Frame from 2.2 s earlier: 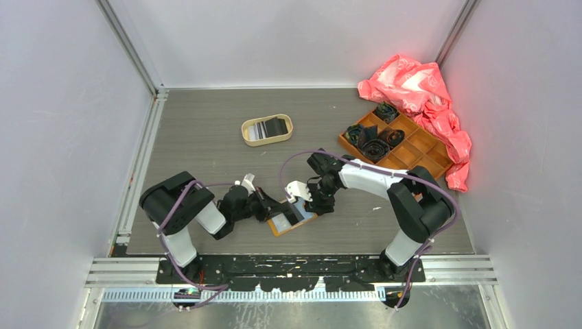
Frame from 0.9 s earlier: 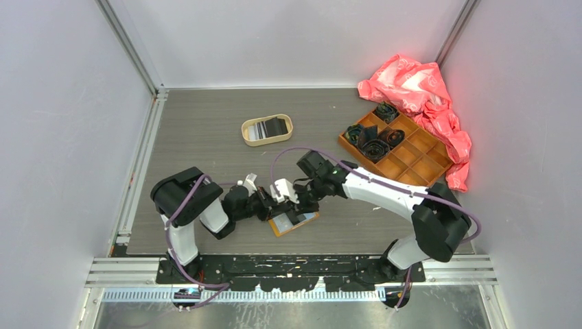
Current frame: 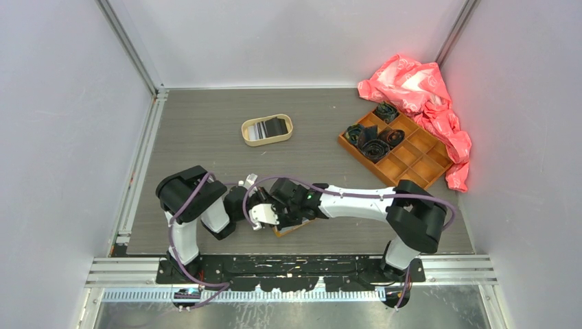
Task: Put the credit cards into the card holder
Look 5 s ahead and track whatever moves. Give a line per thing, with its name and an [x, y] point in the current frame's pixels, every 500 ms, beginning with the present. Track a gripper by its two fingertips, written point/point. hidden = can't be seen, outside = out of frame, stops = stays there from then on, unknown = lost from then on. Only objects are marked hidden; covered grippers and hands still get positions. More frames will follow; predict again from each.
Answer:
robot's left gripper: [290, 208]/[291, 207] [290, 208]/[291, 207] [290, 209]/[291, 207] [290, 209]/[291, 207] [285, 209]/[287, 207] [262, 192]/[273, 190] [252, 208]/[264, 205] [258, 216]/[265, 213] [263, 229]/[271, 225] [268, 226]/[276, 223] [270, 221]/[278, 218]
robot's right gripper: [283, 221]/[283, 221] [285, 218]/[285, 218] [289, 214]/[289, 214] [294, 211]/[294, 211] [300, 204]/[300, 204] [299, 200]/[299, 197] [298, 204]/[299, 202] stops

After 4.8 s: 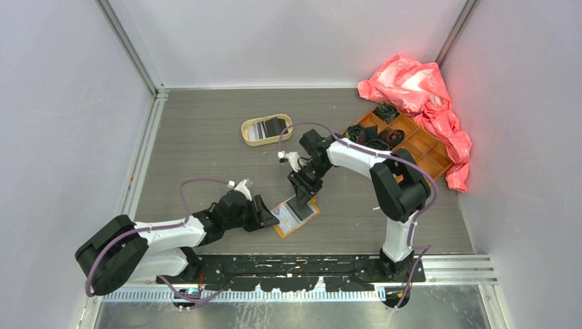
orange card holder: [294, 215] [300, 212] [301, 212] [301, 212] [302, 212] [302, 212] [302, 212] [303, 210] stops
robot's right gripper: [300, 207]/[303, 203] [299, 200]/[303, 196] [306, 196]/[311, 192] [307, 199]/[312, 196] [304, 200]/[308, 198] [300, 198]/[304, 197] [302, 199]/[304, 198] [307, 196]/[308, 196] [308, 194]/[309, 193] [299, 195]/[303, 195] [294, 200]/[297, 200]

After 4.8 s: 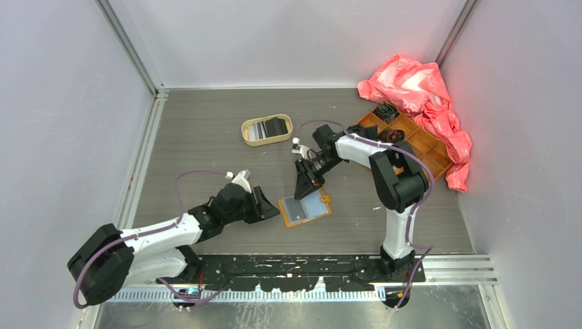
robot's left gripper: [270, 213]/[279, 211] [267, 211]/[277, 209] [249, 182]/[262, 178] [247, 138]/[257, 130] [249, 129]/[259, 122] [249, 131]/[260, 124] [255, 132]/[267, 125] [260, 131]/[269, 124] [265, 130]/[273, 122] [268, 132]/[276, 125] [264, 129]/[271, 122]
robot's right gripper: [295, 198]/[298, 198] [297, 200]/[300, 199] [310, 182]/[313, 179] [312, 150]/[327, 133] [311, 166]/[323, 155] stops

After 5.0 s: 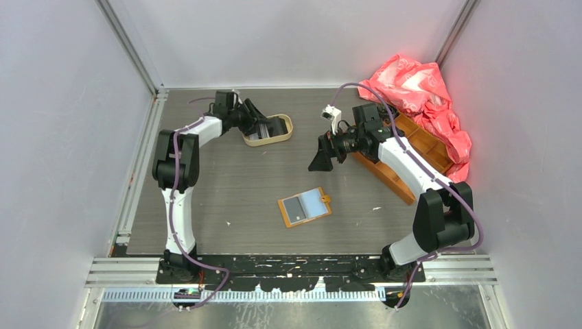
black credit card: [257, 132] [257, 131] [255, 130] [253, 129] [251, 128] [258, 142] [279, 179] [285, 186] [290, 192] [294, 192] [302, 188]
robot's left gripper: [264, 129]/[271, 122] [263, 131]/[267, 126] [261, 131]/[264, 127] [259, 131]/[260, 130] [253, 122]/[253, 122] [260, 140]/[261, 140] [281, 179]/[281, 180] [287, 184]/[288, 185] [292, 190]/[292, 191] [293, 191]/[294, 192] [274, 189]/[279, 193]
robot's right gripper: [309, 168]/[319, 157] [309, 168]/[319, 157] [309, 168]/[319, 157] [309, 168]/[319, 157] [309, 168]/[319, 157] [312, 177]/[319, 163] [305, 184]/[306, 168] [297, 188]/[296, 177] [294, 182]/[294, 179] [295, 188]/[295, 188] [304, 180]/[304, 180]

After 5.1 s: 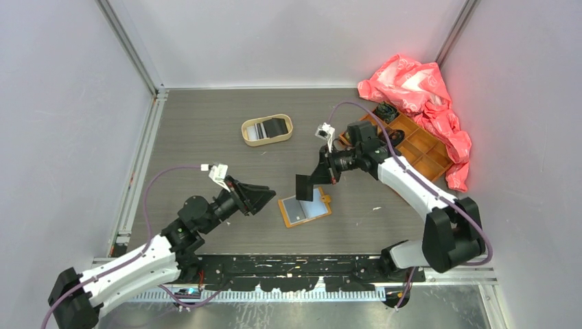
black credit card: [305, 187] [310, 199] [311, 201] [309, 203] [307, 205] stops
robot's left gripper: [269, 188]/[275, 191] [273, 214]/[279, 214] [277, 221]/[282, 221] [276, 223]/[283, 222] [278, 218]/[285, 216] [278, 214]/[285, 213] [281, 212]/[287, 211] [280, 212]/[286, 211] [281, 212]/[287, 210] [284, 210]/[289, 209] [286, 209]/[292, 207]
robot's right gripper: [308, 182]/[308, 182] [313, 193]/[313, 193] [313, 194]/[313, 194] [311, 196]/[311, 196] [311, 199]/[311, 199] [309, 201]/[309, 201] stops

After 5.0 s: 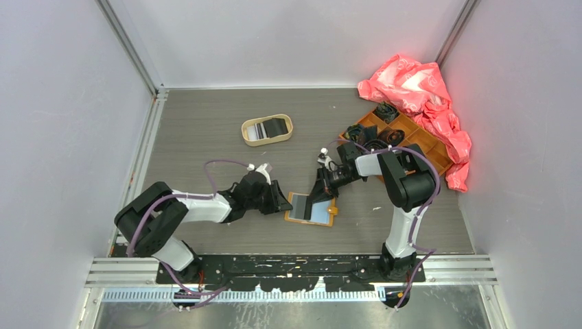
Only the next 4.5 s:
dark grey credit card: [299, 206] [297, 207] hidden hidden hidden hidden hidden [306, 195] stops
robot's left gripper: [286, 208]/[292, 207] [285, 207]/[292, 207] [315, 213]/[321, 214] [317, 209]/[323, 210] [306, 205]/[315, 207] [305, 200]/[313, 203] [286, 188]/[298, 194] [272, 171]/[287, 178] [275, 169]/[288, 174] [284, 165]/[293, 168]
robot's right gripper: [307, 202]/[308, 202] [306, 202]/[308, 203] [306, 203]/[308, 203] [306, 202]/[308, 203] [304, 198]/[309, 201] [307, 197]/[314, 200] [314, 198]/[321, 198] [322, 200]/[329, 198] [329, 198]/[333, 190] [326, 194]/[323, 171]

